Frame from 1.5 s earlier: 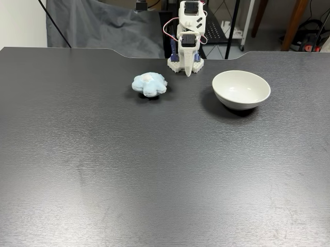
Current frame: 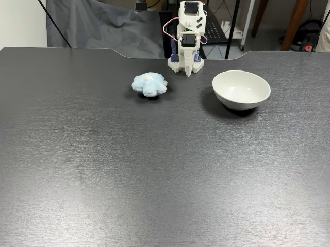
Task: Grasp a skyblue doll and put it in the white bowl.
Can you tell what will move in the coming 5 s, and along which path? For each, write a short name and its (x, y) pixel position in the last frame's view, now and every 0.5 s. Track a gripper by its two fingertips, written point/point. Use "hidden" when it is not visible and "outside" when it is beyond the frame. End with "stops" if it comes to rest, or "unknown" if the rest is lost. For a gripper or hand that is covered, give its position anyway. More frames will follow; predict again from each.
gripper: (188, 77)/(188, 77) (190, 78)/(190, 78) (195, 18)/(195, 18) outside (128, 26)/(128, 26) (142, 52)/(142, 52) (150, 57)/(150, 57) (151, 59)/(151, 59) (150, 60)/(158, 63) (150, 57)/(171, 66) (140, 66)/(161, 75)

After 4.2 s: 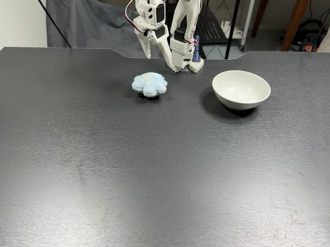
sky-blue plush doll: (150, 85) (150, 85) (150, 85) (150, 85) (150, 84) (144, 82) (137, 79) (144, 70) (185, 55) (233, 47) (246, 44)
gripper: (150, 59)/(169, 67) (144, 60)/(165, 69) (142, 73)/(161, 82) (138, 86)/(157, 96) (139, 87)/(156, 97) (142, 90)/(150, 94) (138, 89)/(143, 92) (118, 77)/(121, 80) (177, 65)/(183, 67) (229, 59)/(238, 58) (238, 56)/(246, 56)

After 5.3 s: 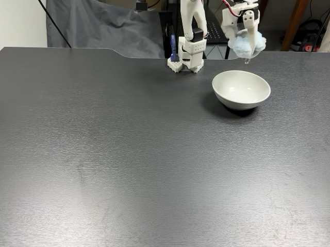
sky-blue plush doll: (247, 44) (256, 45) (251, 69) (244, 92) stops
gripper: (240, 56)/(249, 56) (243, 56)/(265, 54) (243, 56)/(267, 53) (231, 54)/(254, 50) (192, 40)/(193, 38) (196, 24)/(197, 21) (193, 59)/(193, 59) (191, 76)/(191, 76) stops

